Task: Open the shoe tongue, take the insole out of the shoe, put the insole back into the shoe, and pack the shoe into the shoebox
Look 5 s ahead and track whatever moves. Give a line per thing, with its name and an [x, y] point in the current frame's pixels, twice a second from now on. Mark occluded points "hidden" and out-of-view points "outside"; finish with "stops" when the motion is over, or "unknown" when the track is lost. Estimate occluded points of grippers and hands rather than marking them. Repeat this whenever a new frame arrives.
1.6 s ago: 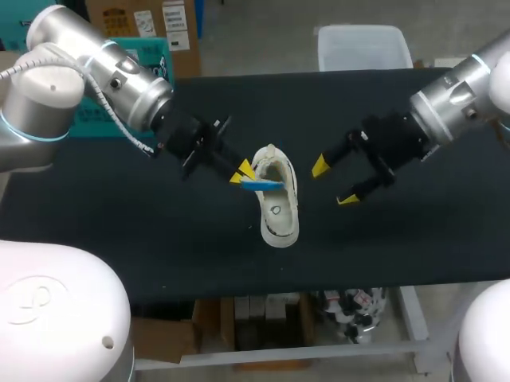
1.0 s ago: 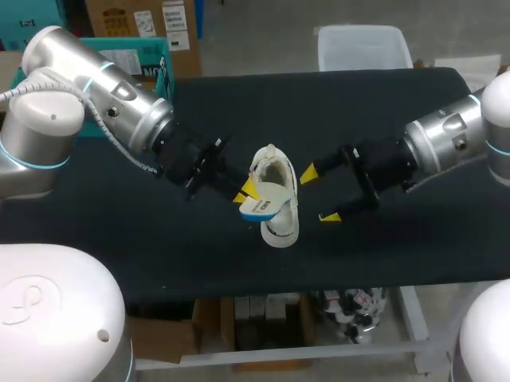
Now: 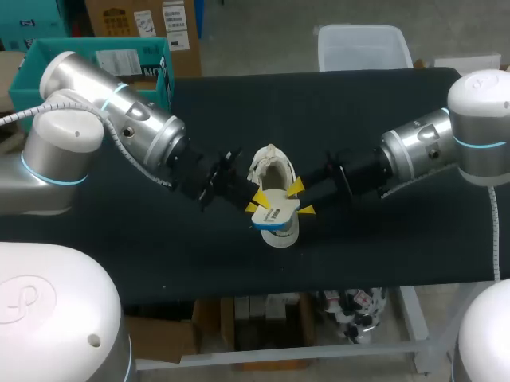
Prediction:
white and blue insole: [275, 208] [276, 212] [277, 216] [281, 221] [284, 224] [288, 224] [295, 223] [299, 223] [298, 222] [295, 215] [296, 211]
robot's left gripper: [263, 203] [263, 206] [262, 209] [252, 197] [243, 172] [240, 149] [245, 142] [249, 139] [249, 137] [239, 163] [244, 173]
robot's right gripper: [298, 202] [296, 204] [293, 203] [296, 202] [297, 200] [299, 204] [309, 202] [312, 204] [311, 202] [308, 195] [308, 191]

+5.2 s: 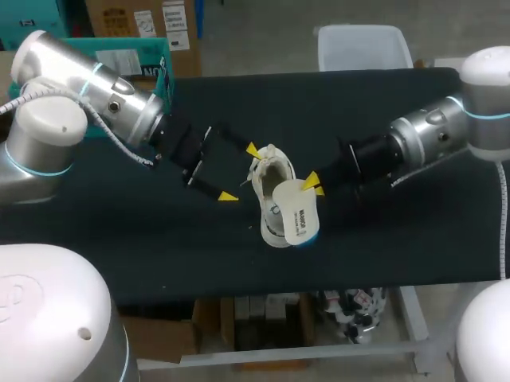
white and blue insole: [297, 210] [283, 207] [276, 212] [274, 210] [272, 208] stops
robot's left gripper: [244, 174] [244, 175] [243, 175] [243, 179] [253, 188] [258, 192] [261, 192] [262, 190] stops
robot's right gripper: [309, 191] [297, 189] [290, 193] [291, 199] [292, 198] [290, 199] stops

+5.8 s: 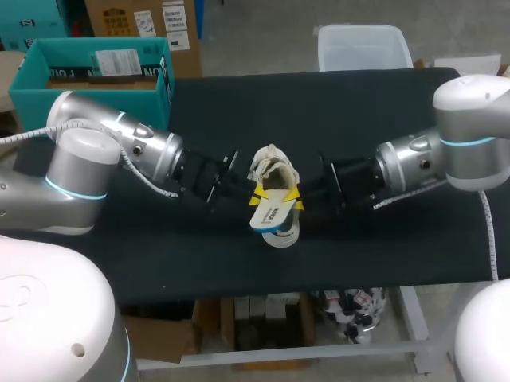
white and blue insole: [273, 205] [275, 203] [276, 200] [277, 198] [278, 197] stops

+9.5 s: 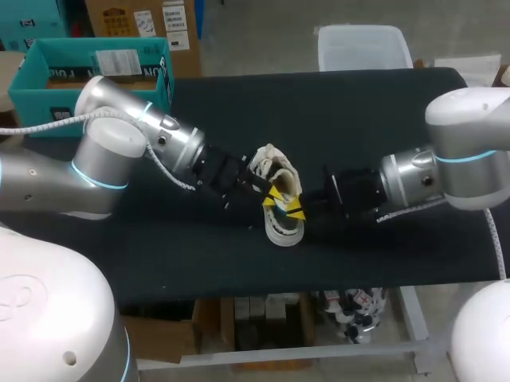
robot's left gripper: [277, 197] [272, 197] [257, 188] [234, 171] [221, 167] [209, 161] [196, 158] [205, 172] [208, 177] [226, 191] [232, 203]
robot's right gripper: [293, 212] [291, 212] [290, 217] [287, 220] [289, 222] [290, 215] [288, 219] [288, 217] [290, 206] [317, 191] [330, 180]

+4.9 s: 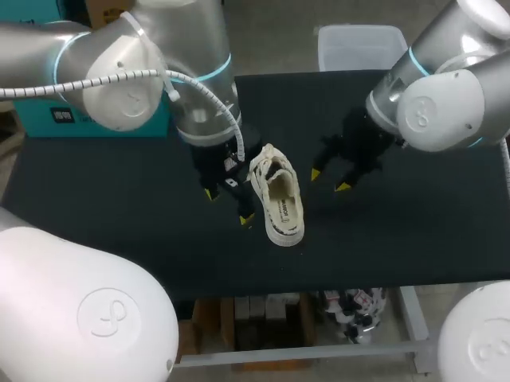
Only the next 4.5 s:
white canvas shoe: [278, 195] [278, 195] [278, 195] [278, 195] [278, 195] [278, 194] [278, 192] [277, 190] [255, 169] [217, 136]
white and blue insole: [279, 197] [279, 197] [279, 197] [279, 197] [279, 197] [279, 197] [279, 195] [278, 194] [255, 173] [216, 140]
robot's left gripper: [230, 202] [243, 201] [252, 205] [254, 196] [260, 189] [266, 188] [265, 186] [268, 181] [249, 158] [209, 115]
robot's right gripper: [329, 181] [335, 167] [339, 155] [334, 149] [341, 146] [355, 150] [355, 155] stops

